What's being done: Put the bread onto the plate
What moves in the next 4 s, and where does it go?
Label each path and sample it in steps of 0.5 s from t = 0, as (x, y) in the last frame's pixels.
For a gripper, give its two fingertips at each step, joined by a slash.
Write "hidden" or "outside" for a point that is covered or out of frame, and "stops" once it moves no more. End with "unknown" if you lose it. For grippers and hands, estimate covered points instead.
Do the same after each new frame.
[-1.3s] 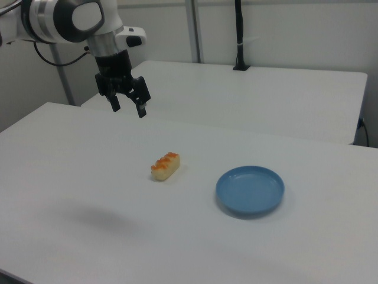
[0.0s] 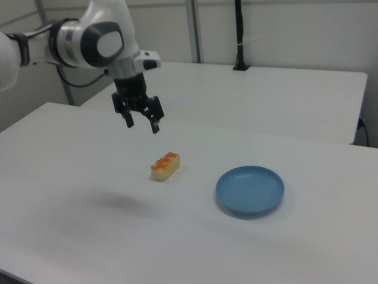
toasted bread roll: (165, 166) (165, 166) (165, 166) (173, 161) (183, 154) (208, 165) (237, 180) (247, 186) (247, 185)
gripper: (155, 132)/(132, 127) (167, 152)/(145, 148) (170, 164)/(150, 159) (169, 171)/(158, 168) (178, 159)/(173, 158) (231, 168)/(223, 168) (255, 187)/(241, 186) (260, 179)/(232, 178) (197, 135)/(174, 131)

